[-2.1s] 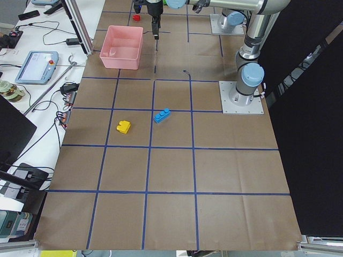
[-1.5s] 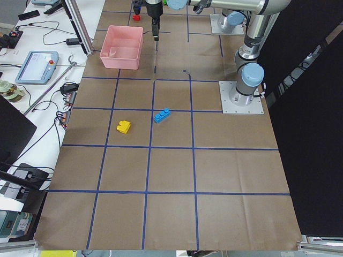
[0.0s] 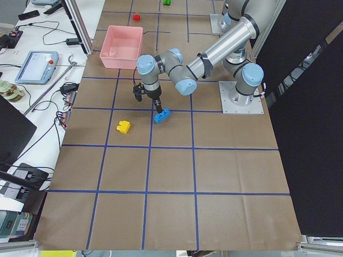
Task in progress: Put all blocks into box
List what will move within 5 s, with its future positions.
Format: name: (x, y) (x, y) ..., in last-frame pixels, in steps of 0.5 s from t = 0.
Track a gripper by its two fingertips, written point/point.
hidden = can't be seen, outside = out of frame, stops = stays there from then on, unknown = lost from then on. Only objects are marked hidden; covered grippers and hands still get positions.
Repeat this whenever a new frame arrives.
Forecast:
blue block: (162, 116) (159, 113) (157, 111) (155, 108) (139, 79) (125, 54) (123, 55) (122, 56) hidden hidden hidden
robot's left gripper: (160, 112)/(157, 101) (162, 119)/(159, 109) (163, 119)/(161, 112) (156, 111)/(155, 107) (134, 78)/(135, 75) (123, 52)/(126, 49) (121, 46)/(124, 44) (119, 51)/(126, 45) (120, 82)/(125, 72) (123, 107)/(132, 96) (121, 120)/(135, 113)
robot's right gripper: outside outside outside outside outside (167, 2)/outside (168, 4)/outside (167, 1)/outside outside outside outside

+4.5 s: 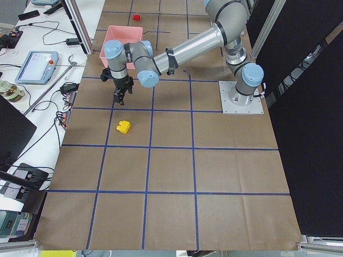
yellow block: (124, 127) (124, 127) (124, 127) (124, 127) (124, 127) (124, 127) (124, 125) (124, 123) (124, 119) (122, 98) (118, 70)
green block: hidden hidden (131, 14) (131, 23) (130, 33) (130, 42) (130, 44) (130, 44) (130, 44) (130, 44) hidden
robot's left gripper: (123, 105)/(131, 95) (122, 120)/(135, 112) (118, 124)/(133, 120) (116, 122)/(132, 122) (116, 122)/(131, 123) (117, 125)/(133, 126) (118, 126)/(133, 127) (120, 126)/(130, 126) (120, 120)/(130, 119) (117, 98)/(127, 97) (114, 72)/(124, 71)
robot's right gripper: outside outside (131, 17)/(133, 13) (130, 40)/(132, 35) (128, 41)/(131, 36) (129, 30)/(132, 24) (132, 13)/(134, 7) (133, 11)/(135, 5) (133, 20)/(136, 14) (135, 21)/(137, 16) (134, 17)/(135, 14)

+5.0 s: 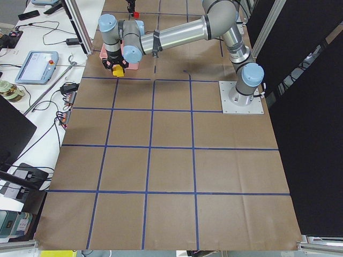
yellow block: (118, 71) (123, 65) (128, 60) (132, 55) stops
red block: (135, 15) hidden hidden hidden hidden hidden (127, 44) (122, 53) stops
robot's left gripper: (114, 73)/(124, 72) (122, 55)/(131, 55) (123, 49)/(132, 50) (121, 46)/(135, 46) (126, 43)/(139, 38) (131, 37)/(143, 30) (150, 42)/(159, 33) (157, 45)/(160, 34) stops
robot's right gripper: (134, 17)/(135, 15) (130, 4)/(131, 1) outside outside (127, 12)/(129, 10) (125, 33)/(127, 31) (124, 38)/(128, 33) (123, 31)/(128, 24) (128, 15)/(131, 8) (142, 2)/outside outside

